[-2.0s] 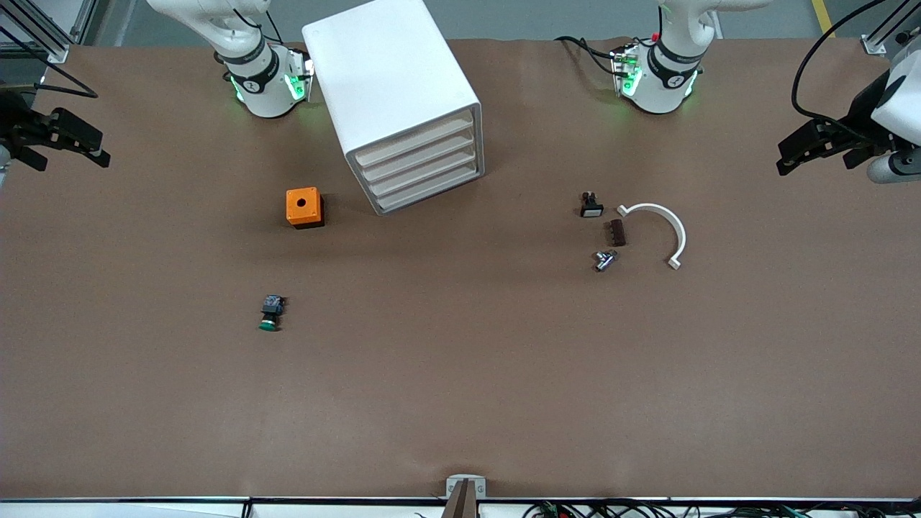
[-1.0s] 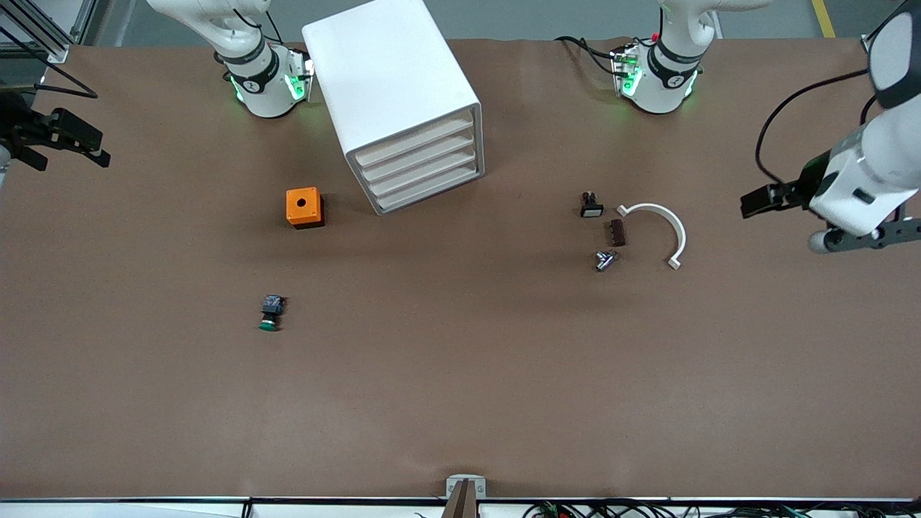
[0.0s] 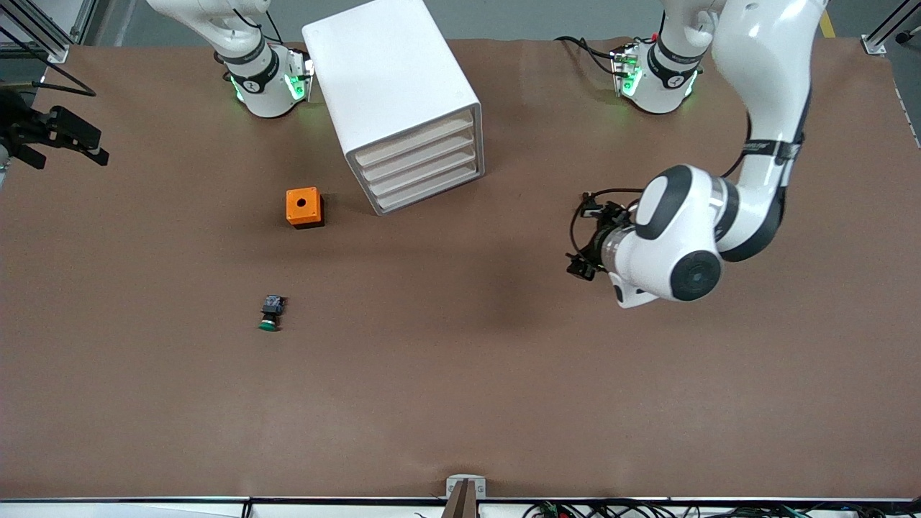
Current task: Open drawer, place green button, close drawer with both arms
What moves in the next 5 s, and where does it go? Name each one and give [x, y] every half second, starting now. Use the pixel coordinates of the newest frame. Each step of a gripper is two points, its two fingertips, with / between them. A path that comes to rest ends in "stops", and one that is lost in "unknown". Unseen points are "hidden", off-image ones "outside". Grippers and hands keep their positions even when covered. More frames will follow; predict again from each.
green push button: [272, 312] [272, 312] [272, 312] [272, 312] [272, 312] [273, 310] [276, 307] [284, 296] [324, 254] [390, 219] [428, 210]
white drawer: [406, 144] [406, 144] [406, 144] [406, 144] [406, 144] [414, 159] [426, 184] [436, 203] stops
robot's left gripper: [569, 254]/[590, 216] [542, 239]/[556, 200] [488, 216]/[494, 182] [449, 188]/[449, 167] [440, 169]/[439, 155] [447, 184]/[446, 179] [472, 226]/[472, 221] [491, 261]/[488, 236] [552, 310]/[544, 270] [618, 328]/[621, 279] [628, 317]/[644, 273]
robot's right gripper: [45, 164]/[104, 160] [69, 203]/[124, 200] [108, 253]/[156, 259] [204, 298]/[244, 303] [240, 315]/[277, 318] [251, 302]/[286, 306] [269, 302]/[284, 304] [276, 288]/[292, 292] [337, 235]/[351, 245] [401, 204]/[412, 216] [437, 193]/[447, 206]

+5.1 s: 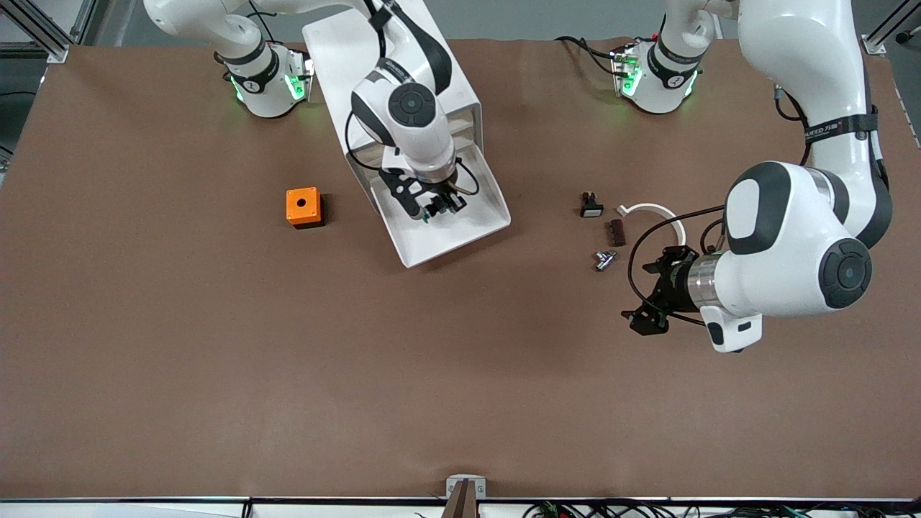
green push button: [435, 209] [446, 223] [446, 223] [446, 223] [446, 223] [445, 222] hidden hidden hidden hidden hidden
white drawer: [436, 203] [436, 203] [436, 203] [436, 203] [436, 203] [433, 198] [413, 157] [406, 144] stops
robot's left gripper: [626, 314]/[645, 271] [603, 291]/[638, 261] [541, 277]/[579, 256] [489, 266]/[527, 251] [461, 254]/[499, 245] [454, 251]/[491, 242] [426, 210]/[460, 199] [415, 191]/[447, 178] [443, 240]/[477, 221] [566, 300]/[603, 273] [675, 289]/[719, 263]
robot's right gripper: [444, 195]/[454, 208] [449, 204]/[463, 224] [414, 216]/[445, 242] [297, 233]/[341, 251] [150, 234]/[201, 238] [67, 210]/[121, 213] [51, 209]/[107, 214] [43, 207]/[101, 212] [35, 180]/[96, 185] [29, 169]/[85, 174] [56, 165]/[114, 165]

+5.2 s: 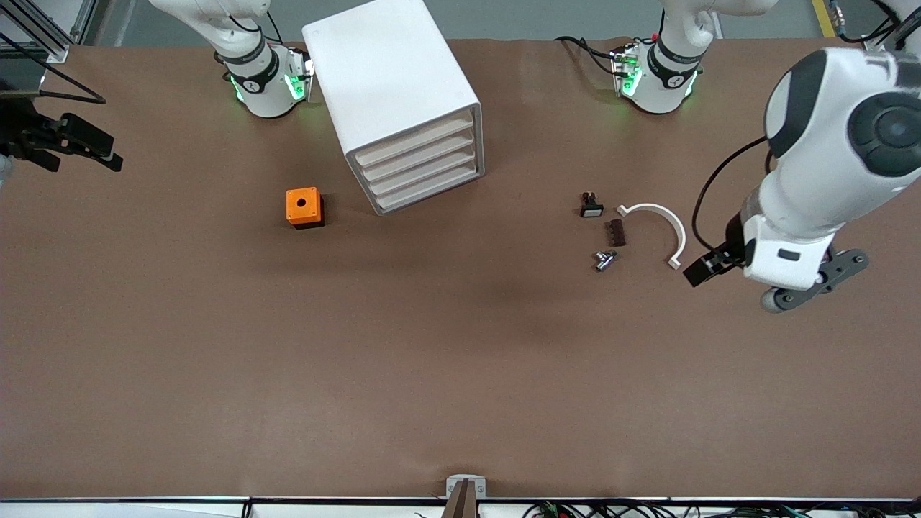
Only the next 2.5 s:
robot's left gripper: [694, 280]/[740, 254] [759, 224]/[817, 209] [766, 177]/[826, 170] [759, 171]/[819, 165] [748, 168]/[806, 163] [758, 172]/[817, 166]
robot's right gripper: [60, 166]/[118, 165] [58, 166]/[116, 166] [59, 163]/[116, 163] [53, 162]/[111, 163] [39, 165]/[101, 165] [36, 167]/[99, 164]

